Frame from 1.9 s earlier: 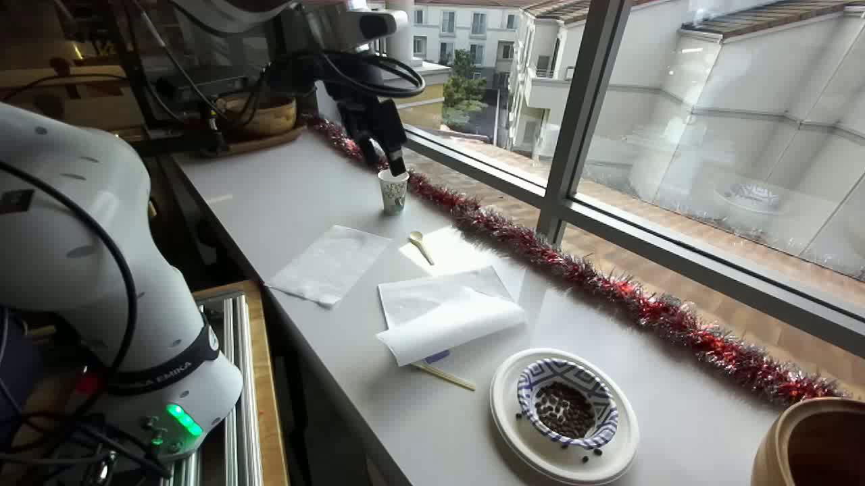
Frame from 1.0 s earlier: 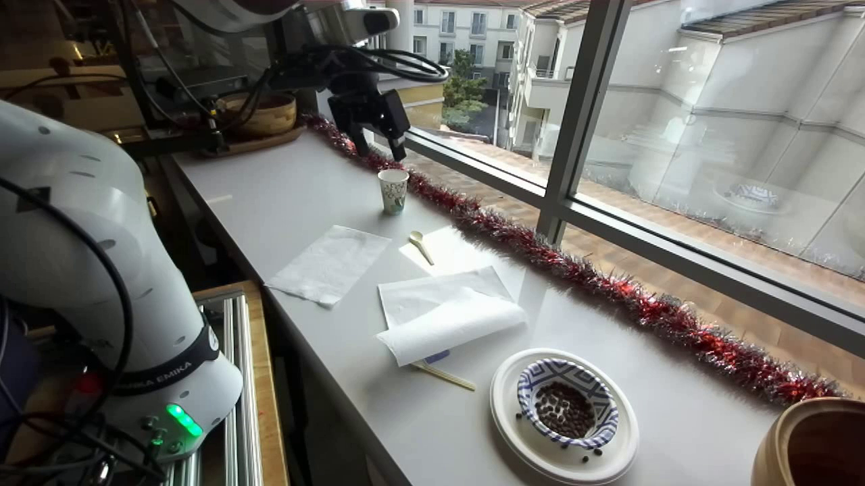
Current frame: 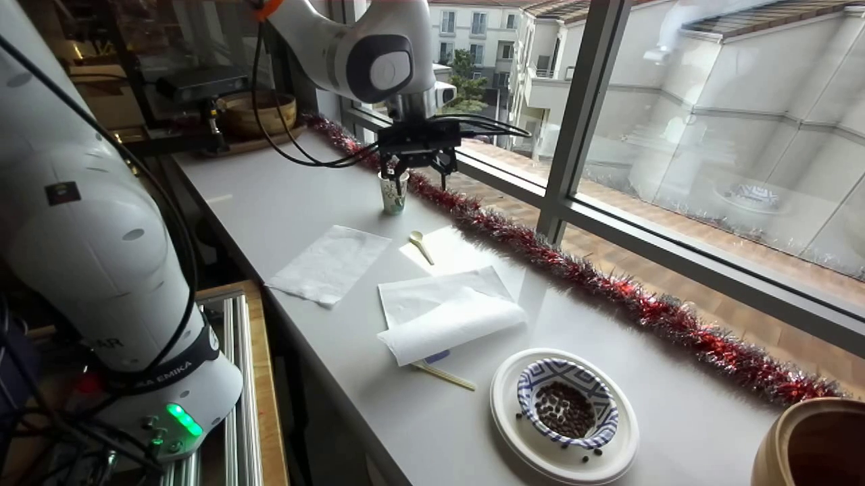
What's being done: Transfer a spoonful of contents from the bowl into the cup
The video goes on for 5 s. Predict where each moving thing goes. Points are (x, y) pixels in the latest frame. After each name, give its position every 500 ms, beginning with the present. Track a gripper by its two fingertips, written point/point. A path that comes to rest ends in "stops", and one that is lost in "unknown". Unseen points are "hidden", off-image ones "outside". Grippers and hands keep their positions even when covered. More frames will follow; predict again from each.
cream plastic spoon: (420, 246) (420, 246) (420, 246) (420, 246) (420, 246) (420, 246) (420, 246) (421, 248) (429, 252) (450, 246) hidden
gripper: (442, 189)/(402, 193) (428, 202)/(394, 211) (426, 202)/(394, 212) (429, 211)/(399, 222) (437, 229)/(407, 239) (432, 233)/(404, 244) (430, 240)/(410, 248) (425, 242)/(415, 246) (431, 243)/(426, 244) (451, 236)/(445, 235) (500, 249)/(492, 247)

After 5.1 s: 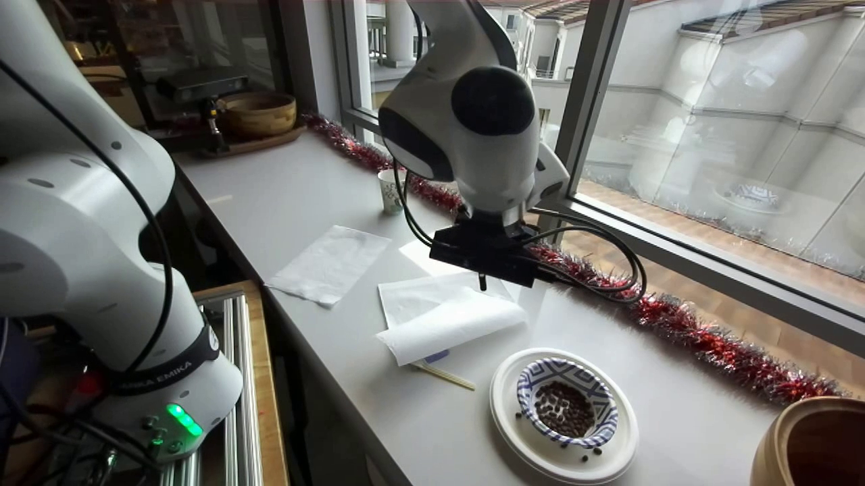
cream plastic spoon: hidden (493, 271) (517, 337) (537, 395) (563, 392) (566, 385) (561, 399) (557, 413) stops
gripper: (500, 250)/(493, 248) (505, 259)/(497, 257) (533, 326)/(526, 323) (556, 414)/(548, 408) (575, 389)/(567, 384) (573, 381)/(566, 377) (559, 405)/(551, 401) (558, 412)/(550, 408) (563, 425)/(555, 421) (563, 419)/(555, 415) (563, 408)/(555, 405)

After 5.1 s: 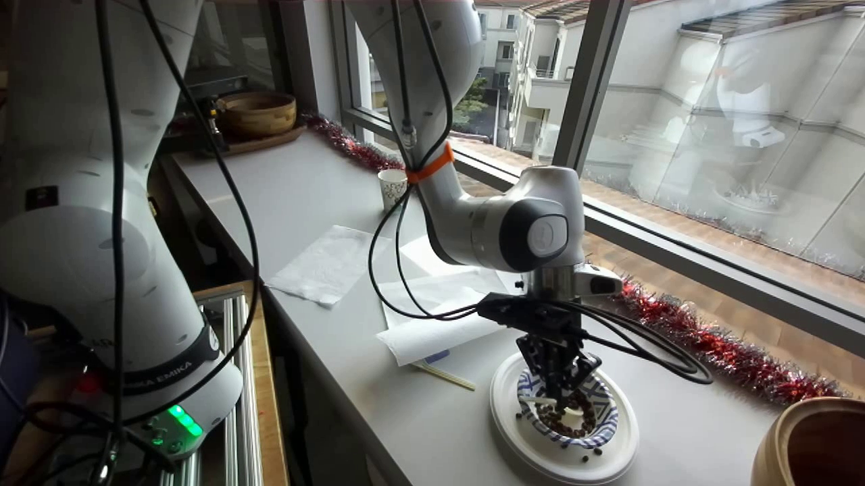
cream plastic spoon: (553, 416) (554, 409) (554, 403) (555, 405) (553, 406) (550, 410) (545, 416) (540, 423) (535, 416) hidden hidden
gripper: (562, 405)/(554, 401) (558, 398)/(550, 394) (560, 400)/(552, 396) (563, 404)/(555, 399) (562, 404)/(554, 400) (560, 405)/(551, 401) (554, 406)/(545, 403) (546, 406)/(538, 402) (549, 404)/(540, 400) (535, 378)/(526, 375) (517, 373)/(508, 370)

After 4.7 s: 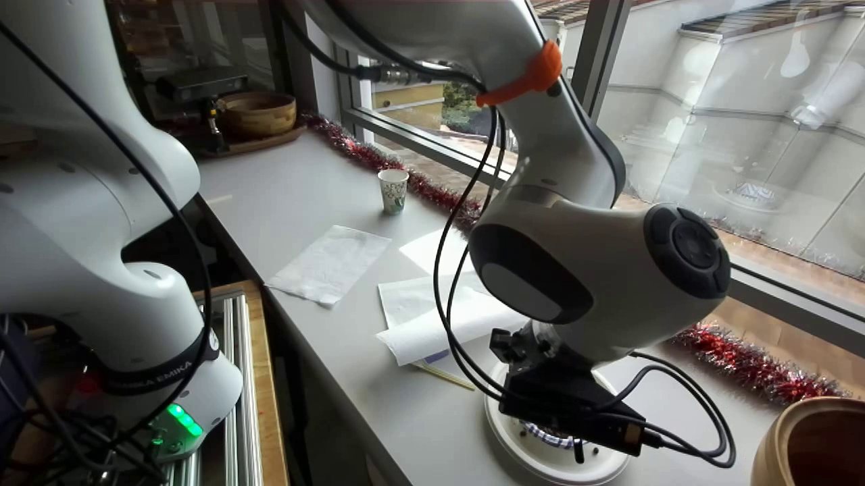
cream plastic spoon: hidden hidden (508, 320) (467, 242) (454, 220) (450, 217) (431, 185) (408, 163) (404, 162) stops
gripper: (521, 373)/(512, 370) (526, 367)/(517, 364) (514, 314)/(505, 313) (473, 245)/(465, 246) (456, 218)/(449, 219) (457, 218)/(450, 219) (438, 188)/(431, 191) (412, 163)/(407, 165) (402, 153)/(397, 155) (404, 155)/(400, 157) (401, 165)/(397, 166)

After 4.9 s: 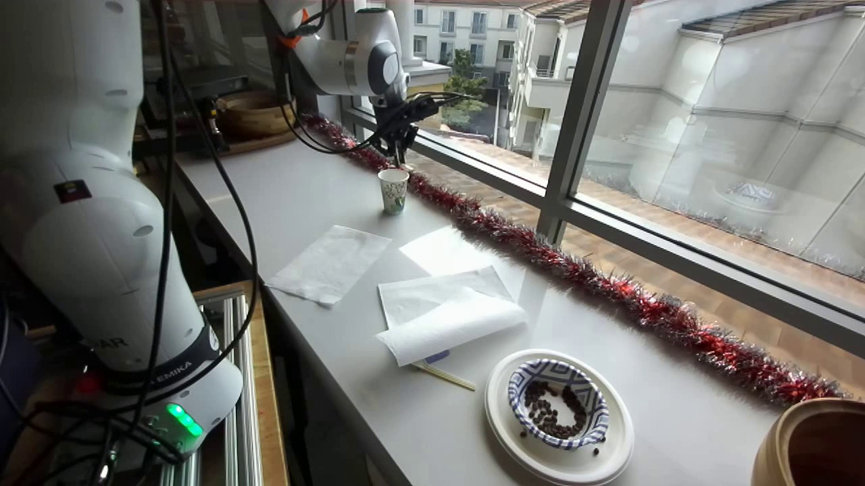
cream plastic spoon: (397, 162) (396, 166) (396, 165) (396, 164) (397, 160) (399, 156) (400, 154) (405, 147) (401, 149) (386, 165) (370, 182)
gripper: (402, 164)/(397, 165) (399, 166)/(395, 168) (398, 164)/(393, 166) (399, 165)/(395, 167) (399, 160)/(396, 163) (402, 153)/(399, 157) (403, 153)/(400, 157) (407, 147)/(405, 151) (406, 148)/(403, 151) (418, 142)/(413, 145) (398, 167)/(394, 170)

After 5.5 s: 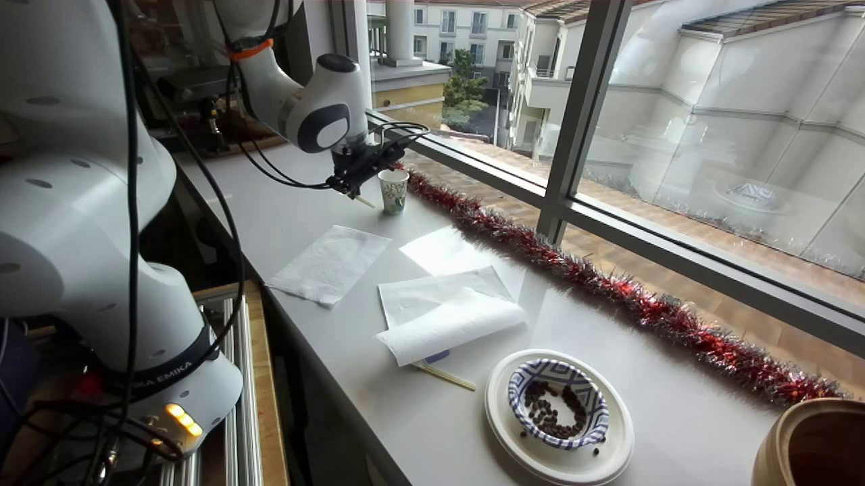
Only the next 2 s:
cream plastic spoon: (355, 197) (355, 204) (347, 219) (343, 237) (343, 248)
gripper: (356, 194)/(352, 197) (355, 197)/(351, 200) (346, 215)/(342, 218) (346, 235)/(342, 237) (347, 231)/(334, 239)

